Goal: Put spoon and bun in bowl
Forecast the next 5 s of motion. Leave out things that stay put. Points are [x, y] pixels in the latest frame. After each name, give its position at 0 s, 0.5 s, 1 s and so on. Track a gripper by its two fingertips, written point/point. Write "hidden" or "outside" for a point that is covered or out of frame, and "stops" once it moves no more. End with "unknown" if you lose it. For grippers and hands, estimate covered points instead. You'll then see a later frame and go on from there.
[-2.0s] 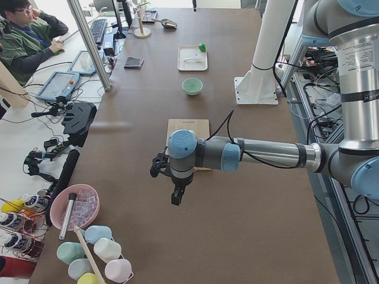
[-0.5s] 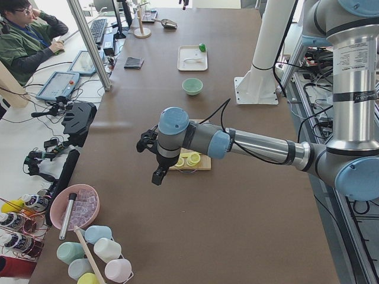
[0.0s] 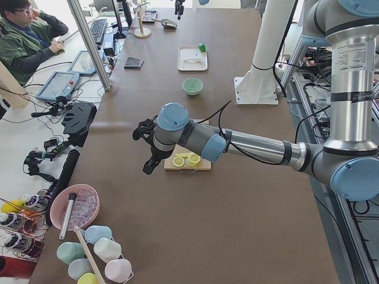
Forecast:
white spoon: [194, 60] [194, 60] [194, 60] [194, 60] [193, 60] [192, 62] [190, 65] [190, 71] [190, 79] [191, 83] [191, 84]
robot's right gripper: [178, 22]/[175, 17] [182, 41]/[182, 35] [190, 55]/[190, 49] [193, 63]/[194, 57] [193, 64]/[193, 61] [192, 63]/[192, 63] [189, 67]/[189, 66] [186, 72]/[186, 72] [187, 81]/[187, 81] [191, 84]/[192, 83] [190, 83]/[193, 81]

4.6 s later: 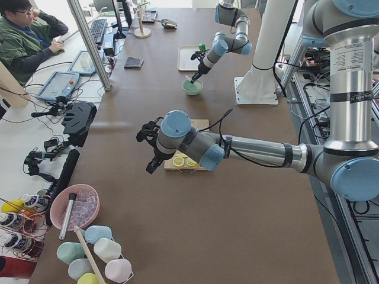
white bun: hidden hidden hidden [190, 135] [190, 134] [189, 129] [189, 124] [190, 107] [192, 85] [192, 85] [191, 89]
robot's left gripper: [152, 170]/[166, 154] [152, 169]/[166, 154] [158, 158]/[167, 141] [174, 141]/[178, 126] [185, 140]/[189, 127] [187, 140]/[190, 131] [188, 131]/[189, 127] [184, 106]/[185, 103] [188, 84]/[188, 82] [190, 85]/[190, 79] [190, 89]/[192, 77]
robot's right gripper: [192, 84]/[192, 83] [189, 82]/[193, 79] [181, 68]/[186, 61] [173, 42]/[174, 35] [175, 24]/[173, 18] [177, 20]/[174, 14] [178, 20]/[174, 14] [180, 20]/[177, 14] stops

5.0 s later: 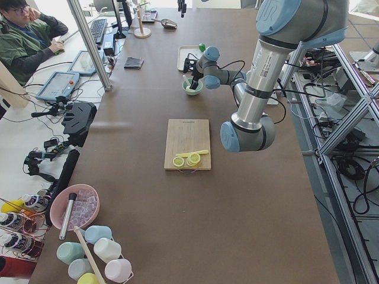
robot's left gripper: [190, 89]/[192, 77] [183, 102]/[186, 90] [168, 123]/[174, 111] [161, 164]/[170, 150] [167, 199]/[173, 181] [170, 203]/[175, 182] [177, 207]/[181, 186] [182, 201]/[185, 180] stops
robot's right gripper: [182, 19]/[179, 13] [184, 13]/[182, 7] [191, 5]/[188, 0] [195, 6]/[193, 1] stops

